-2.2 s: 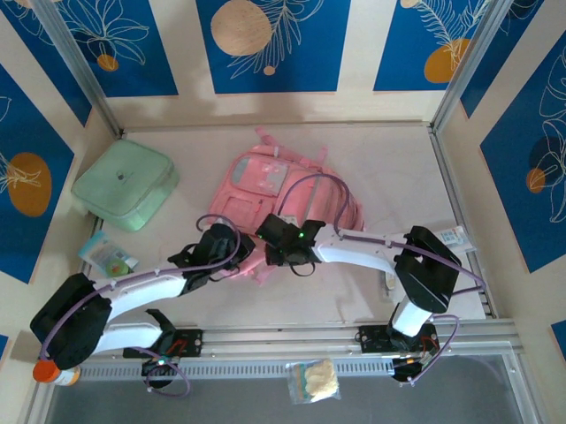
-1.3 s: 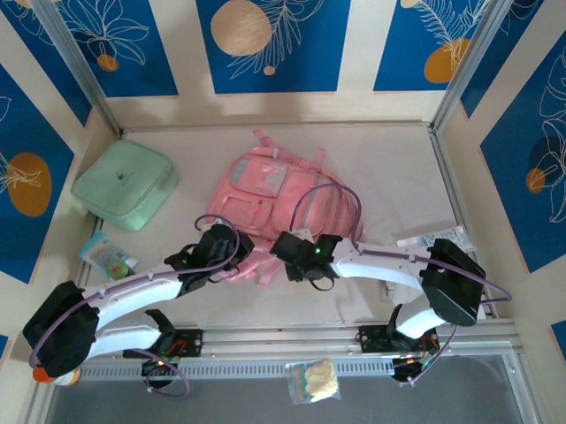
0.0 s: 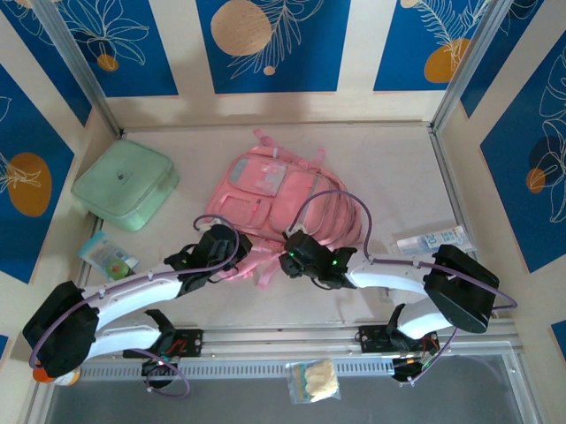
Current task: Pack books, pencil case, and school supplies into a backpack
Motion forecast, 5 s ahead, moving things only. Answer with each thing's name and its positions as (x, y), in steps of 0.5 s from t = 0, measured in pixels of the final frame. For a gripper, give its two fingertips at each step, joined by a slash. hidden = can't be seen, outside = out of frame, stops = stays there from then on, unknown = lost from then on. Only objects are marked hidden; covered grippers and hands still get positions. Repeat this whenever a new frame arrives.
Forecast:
pink backpack: (284, 201) (281, 201) (279, 193) (279, 193) (278, 193) (277, 193) (273, 196) (270, 199) stops
left gripper: (249, 247)/(250, 251) (243, 238)/(245, 242) (231, 202)/(232, 206) (241, 209)/(248, 222) (273, 233)/(278, 244) (281, 240)/(284, 246) (269, 243)/(271, 246) (246, 234)/(248, 238) (239, 223)/(242, 229) (254, 231)/(256, 236) (268, 238)/(270, 243)
right gripper: (280, 254)/(282, 257) (285, 251)/(287, 254) (293, 246)/(295, 249) (293, 243)/(294, 246) (291, 245)/(293, 249) (290, 247)/(291, 250) (298, 244)/(300, 248) (302, 243)/(304, 246) (286, 247)/(288, 250) (281, 243)/(283, 247) (276, 239)/(278, 243)

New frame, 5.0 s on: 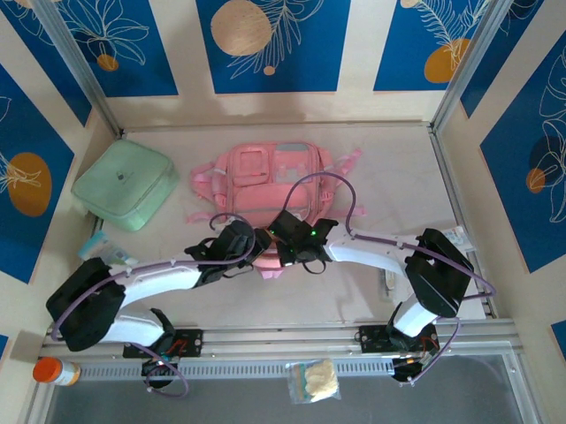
pink backpack: (273, 201) (273, 201) (272, 201) (272, 201) (270, 202) (267, 203) (265, 204) (263, 205) (262, 206) (261, 206) (263, 202)
left gripper: (268, 238)/(270, 243) (244, 238)/(246, 241) (248, 236)/(251, 242) (275, 239)/(278, 246) (263, 244)/(265, 249) (251, 249)/(253, 253) (244, 251)/(246, 254) (245, 248)/(246, 251) (245, 245)/(247, 248) (249, 242)/(251, 246) (251, 234)/(253, 238)
right gripper: (276, 239)/(278, 243) (294, 231)/(296, 234) (291, 234)/(293, 238) (288, 238)/(290, 242) (292, 235)/(294, 238) (296, 231)/(298, 235) (299, 225)/(301, 229) (303, 215)/(305, 219) (306, 205)/(308, 210) (307, 197)/(310, 202) (307, 194)/(311, 199)

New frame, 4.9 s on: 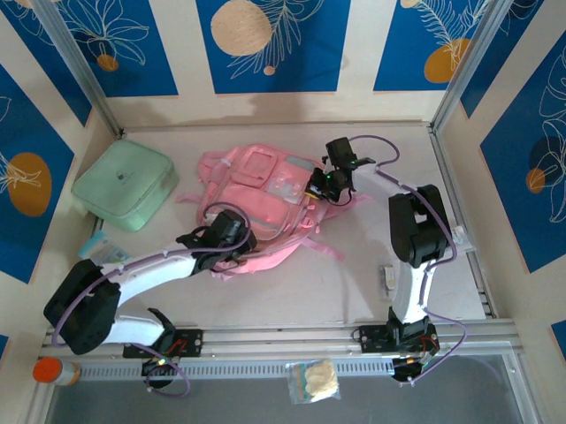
pink backpack: (262, 204) (270, 192) stops
left gripper: (254, 240)/(256, 244) (241, 210)/(242, 215) (266, 214)/(271, 226) (281, 210)/(285, 222) (297, 206)/(300, 217) (309, 201)/(313, 214) (309, 197)/(314, 214) (310, 193)/(316, 214) (312, 191)/(318, 213) (317, 193)/(321, 207) (321, 194)/(324, 202)
right gripper: (306, 192)/(310, 197) (313, 201)/(316, 205) (309, 208)/(311, 212) (310, 205)/(313, 209) (311, 202)/(314, 206) (312, 199)/(315, 203) (313, 195)/(316, 200) stops

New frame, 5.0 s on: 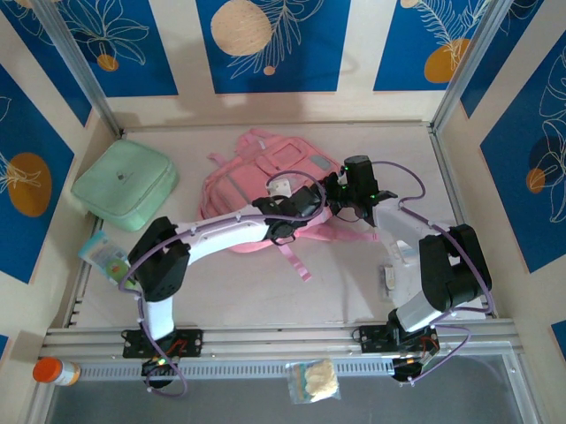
left gripper: (321, 194)/(324, 202) (312, 201)/(315, 206) (297, 214)/(298, 218) (293, 219)/(295, 223) (290, 222)/(292, 226) (292, 222)/(294, 226) (288, 223)/(290, 227) (265, 228)/(267, 232) (267, 230)/(269, 233) (273, 228)/(275, 231) (272, 227)/(274, 230)
right gripper: (315, 192)/(317, 196) (312, 192)/(315, 196) (310, 189)/(312, 194) (310, 183)/(312, 188) (308, 182)/(310, 186) (301, 199)/(302, 204) (296, 209)/(298, 214) (299, 199)/(304, 206) (279, 223)/(291, 236) (286, 220)/(291, 227) (287, 214)/(290, 218)

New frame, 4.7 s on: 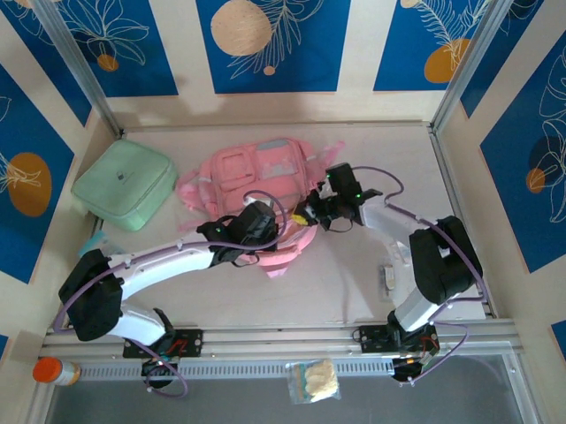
clear plastic pencil case: (433, 243) (433, 243) (433, 243) (433, 243) (433, 243) (433, 243) (433, 243) (433, 243) (433, 243) (426, 244) (410, 241)
left gripper: (277, 226)/(279, 230) (269, 227)/(271, 231) (262, 228)/(264, 232) (247, 224)/(249, 228) (232, 211)/(234, 215) (232, 211)/(235, 219) (272, 235)/(273, 246) (302, 249)/(302, 259) (307, 247)/(307, 257) (310, 244)/(310, 254) (309, 241)/(309, 251)
right gripper: (292, 216)/(294, 219) (284, 213)/(287, 217) (277, 211)/(280, 214) (275, 206)/(277, 209) (276, 205)/(279, 209) (286, 211)/(298, 219) (344, 224)/(368, 244) (373, 245)/(396, 271) (398, 231)/(421, 269) (387, 223)/(413, 256) (372, 207)/(398, 238)

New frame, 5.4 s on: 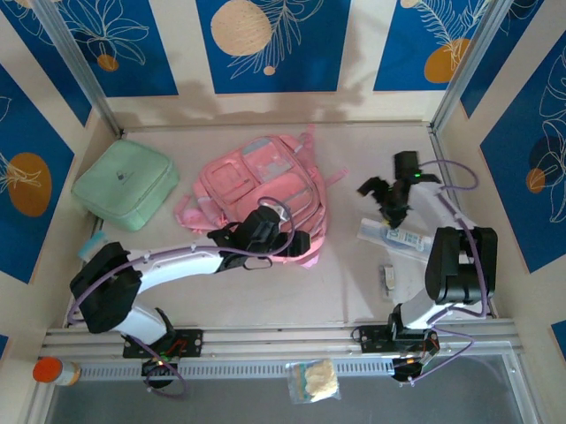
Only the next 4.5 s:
pink backpack: (264, 196) (264, 196) (264, 196) (266, 196) (271, 196) (270, 196) (264, 194) (243, 185) stops
clear plastic pencil case: (396, 239) (394, 239) (383, 240) (375, 243) (382, 242) (381, 241) (371, 239) (341, 233) (340, 232) (334, 243)
left gripper: (308, 238)/(308, 248) (328, 235)/(329, 245) (335, 232)/(336, 243) (346, 229)/(348, 240) (358, 227)/(359, 238) (363, 231)/(364, 241) (366, 231)/(365, 240) (335, 226)/(333, 235) (334, 228)/(333, 238) (328, 233)/(326, 242)
right gripper: (360, 193)/(386, 223) (403, 198)/(422, 236) (386, 207)/(401, 244) (381, 210)/(397, 247) (411, 215)/(424, 256) (408, 220)/(420, 260) (395, 221)/(409, 259) (357, 215)/(378, 248) (352, 197)/(376, 223) (332, 221)/(358, 242)

